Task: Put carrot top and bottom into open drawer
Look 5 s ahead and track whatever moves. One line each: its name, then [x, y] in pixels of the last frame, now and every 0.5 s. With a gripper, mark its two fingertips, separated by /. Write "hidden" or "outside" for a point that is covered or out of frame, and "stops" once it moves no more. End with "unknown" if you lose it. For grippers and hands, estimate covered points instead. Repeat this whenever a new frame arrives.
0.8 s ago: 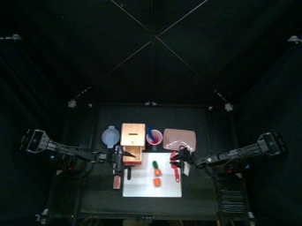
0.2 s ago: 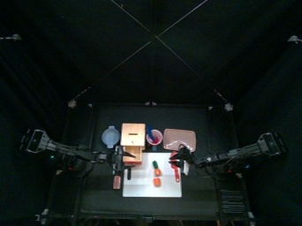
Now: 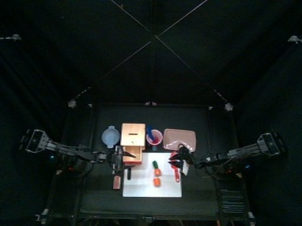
carrot top with green leaves: [157, 169] [157, 169] [157, 169] [157, 169] [157, 169] [156, 170] [147, 158] [139, 150] [137, 152] [134, 154] [133, 155]
left gripper: [136, 157]/[135, 166] [135, 157]/[134, 166] [134, 157]/[134, 166] [127, 156]/[126, 165] stops
right gripper: [169, 158]/[168, 162] [171, 158]/[167, 165] [168, 162]/[162, 168] [159, 167]/[154, 172] [160, 170]/[153, 174] [159, 171]/[154, 174] [151, 160]/[145, 162] [144, 151]/[139, 153] [143, 151]/[138, 155] [142, 151]/[138, 156] [148, 160]/[142, 166]

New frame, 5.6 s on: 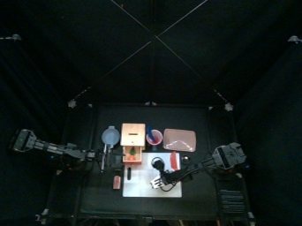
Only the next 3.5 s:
orange carrot bottom: hidden hidden [143, 162] [136, 154] [135, 155] stops
right gripper: [159, 180]/[152, 184] [159, 181]/[153, 184] [146, 160]/[141, 164] [139, 152]/[134, 156] [137, 152]/[132, 157] [138, 150]/[132, 156] [145, 157]/[142, 165] [157, 159]/[156, 166]

